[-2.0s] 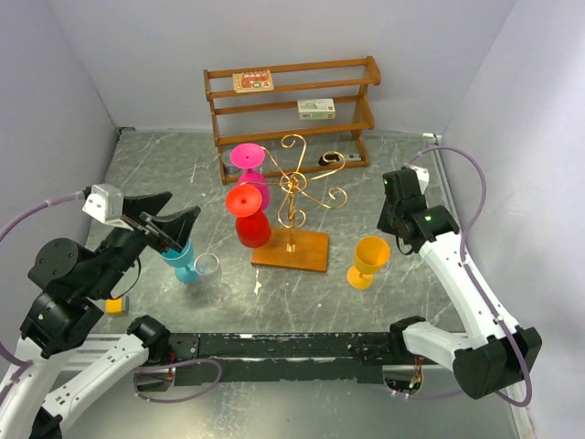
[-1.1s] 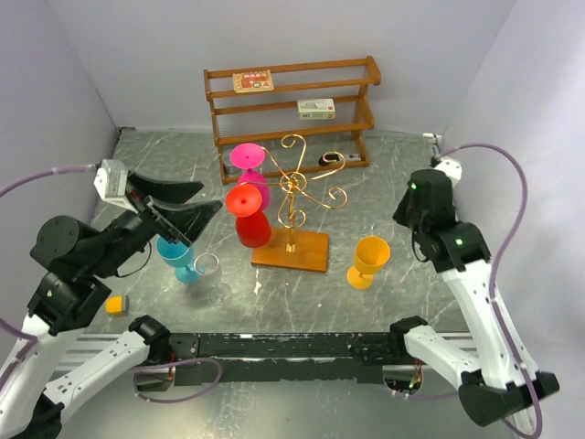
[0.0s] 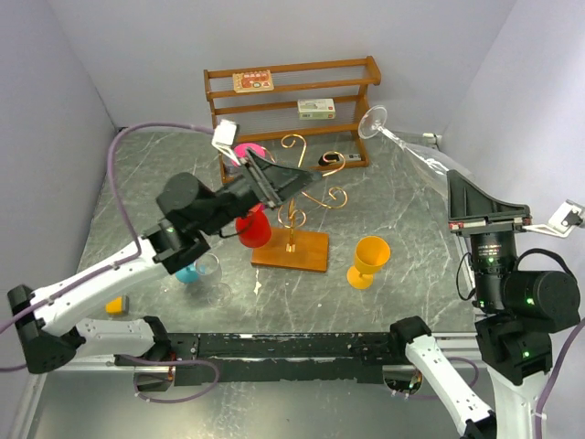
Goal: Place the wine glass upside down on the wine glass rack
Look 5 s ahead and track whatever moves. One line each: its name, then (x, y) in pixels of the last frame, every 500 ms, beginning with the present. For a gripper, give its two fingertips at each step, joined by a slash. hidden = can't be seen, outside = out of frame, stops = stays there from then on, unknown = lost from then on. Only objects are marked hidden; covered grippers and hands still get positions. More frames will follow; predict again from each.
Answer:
clear champagne flute: (420, 155) (398, 166) (387, 171) (381, 169) (375, 167) (361, 162) (343, 179) (338, 206) (337, 215) stops
robot's left gripper: (317, 175)/(320, 173) (354, 174)/(363, 166) (351, 148)/(355, 141) (344, 138)/(346, 133) (348, 125)/(348, 125) (334, 119)/(334, 119) (340, 139)/(340, 139) (346, 178)/(346, 178) (350, 187)/(350, 187) stops
robot's right gripper: (453, 169)/(454, 170) (436, 177)/(437, 177) (425, 182)/(425, 182) (417, 186)/(417, 187) (413, 192)/(413, 192) (413, 203)/(420, 209) (388, 204)/(406, 198) (350, 203)/(357, 190) (337, 201)/(340, 194) (335, 200)/(335, 197) (332, 199)/(333, 195)

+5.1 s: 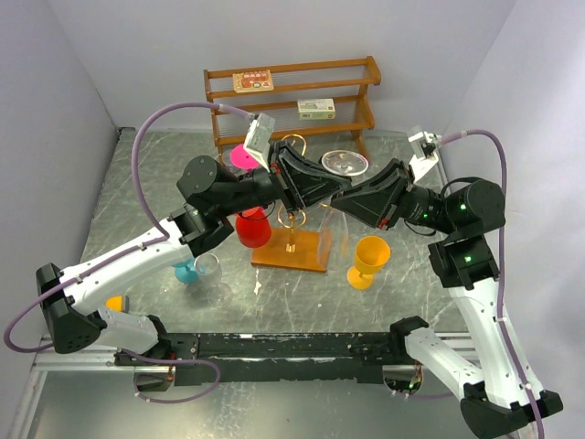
clear champagne flute: (335, 214) (350, 203) (365, 191) (372, 178) (360, 167) (348, 170) (334, 176) (330, 177) (329, 175) (327, 176) (325, 180)
robot's left gripper: (350, 184)/(350, 184) (331, 181)/(336, 195) (235, 179)/(248, 193) (187, 198)/(204, 206) (178, 207)/(195, 213) (179, 208)/(199, 215) (182, 208)/(201, 215) (182, 209)/(202, 215) (183, 209)/(203, 215) (188, 208)/(209, 215) (188, 208)/(209, 214)
robot's right gripper: (332, 198)/(332, 195) (337, 192)/(338, 190) (373, 172)/(377, 171) (364, 157)/(369, 157) (359, 148)/(362, 147) (340, 161)/(342, 159) (328, 170)/(329, 168) (324, 171)/(325, 169) (322, 169)/(324, 167) (319, 172)/(320, 169) (317, 175)/(317, 173)

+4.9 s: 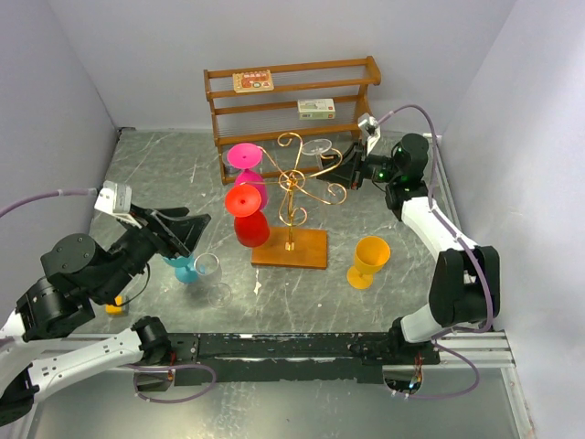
robot's left gripper: (189, 208)/(209, 214) (186, 209)/(206, 215) (184, 209)/(204, 215) (184, 209)/(204, 215) (185, 210)/(205, 216) (185, 210)/(205, 216) (186, 210)/(206, 216) (185, 209)/(207, 216) (194, 213)/(218, 223) stops
robot's right gripper: (317, 175)/(318, 173) (318, 179)/(319, 176) (321, 175)/(322, 172) (325, 172)/(326, 170) (328, 169)/(330, 167) (325, 172)/(327, 170) (323, 175)/(329, 170) (338, 186)/(350, 183) (377, 211)/(392, 218) (383, 250)/(395, 256) (389, 257)/(390, 258)

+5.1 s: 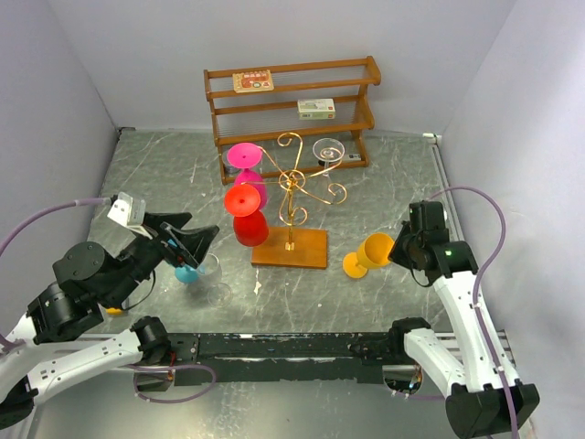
yellow wine glass: (370, 254) (407, 198) (415, 173) (386, 175) (371, 179) (362, 185) (355, 193) (352, 195) (342, 200) (325, 216) (329, 234)
robot's left gripper: (192, 214)/(217, 225) (211, 205)/(232, 224) (272, 188)/(283, 210) (323, 176)/(329, 189) (336, 160)/(339, 168) (333, 155)/(336, 158) (326, 154)/(327, 155) (326, 153)/(326, 153) (322, 153)/(322, 153) (313, 192)/(313, 192) (339, 227)/(339, 227)
robot's right gripper: (391, 255)/(393, 256) (432, 210)/(433, 211) (443, 190)/(445, 190) (417, 185)/(418, 184) (399, 183)/(400, 182) (389, 189)/(390, 188) (376, 205)/(376, 203) (370, 207)/(371, 206) (370, 214)/(378, 203) (388, 227)/(404, 217) (386, 218)/(398, 213)

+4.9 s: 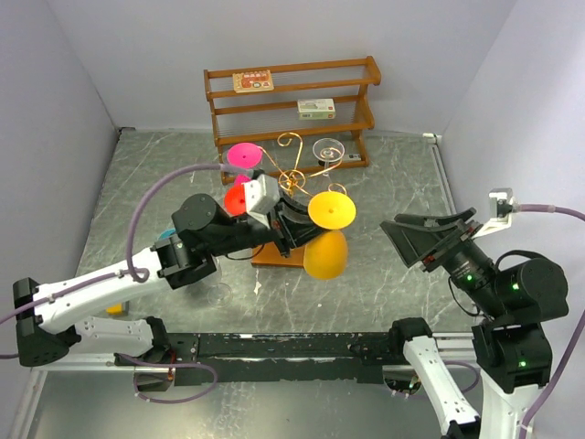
yellow wine glass: (328, 234) (335, 237) (342, 233) (345, 232) (354, 223) (365, 208) (362, 190) (353, 183) (337, 184) (321, 192) (326, 200)
robot's left gripper: (337, 223)/(337, 223) (345, 231)/(345, 231) (353, 228)/(353, 228) (356, 228)/(356, 228) (334, 204)/(343, 229) (281, 205)/(293, 230) (201, 199)/(221, 211) (167, 209)/(191, 215) (162, 210)/(186, 215) (164, 212)/(188, 217) (165, 213)/(190, 218)
robot's right gripper: (384, 219)/(397, 213) (391, 223)/(395, 222) (368, 223)/(370, 226) (364, 222)/(364, 223) (367, 209)/(368, 210) (375, 195)/(375, 196) (368, 174)/(368, 176) (360, 167)/(360, 168) (342, 173)/(343, 174) (325, 181)/(326, 182) (332, 190)/(332, 191)

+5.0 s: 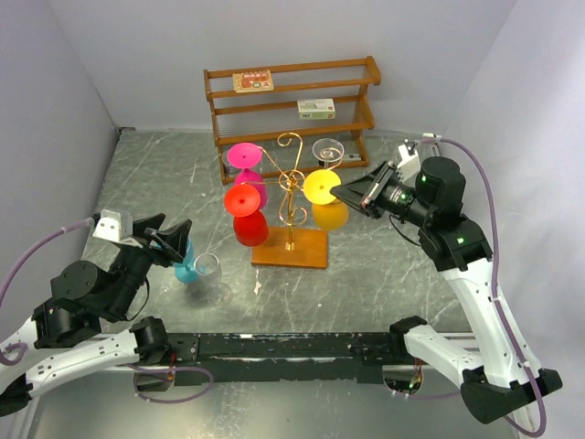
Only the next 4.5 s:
yellow wine glass: (326, 200) (334, 203) (340, 204) (348, 205) (352, 199) (339, 215) (331, 210) (335, 206) stops
red wine glass: (248, 215) (249, 217) (252, 222) (254, 227) stops
robot's left gripper: (165, 213)/(190, 218) (166, 213)/(190, 218) (165, 213)/(190, 218) (165, 213)/(190, 218) (165, 214)/(190, 218) (165, 215)/(192, 219) (174, 227)/(200, 229) (182, 248)/(193, 247) (187, 263)/(201, 262) (198, 266)/(203, 265)
robot's right gripper: (332, 190)/(333, 191) (340, 193)/(341, 194) (345, 191)/(346, 192) (352, 193)/(353, 194) (354, 186)/(355, 187) (344, 179)/(351, 188) (351, 180)/(363, 192) (371, 180)/(386, 190) (373, 176)/(390, 184) (375, 180)/(390, 187)

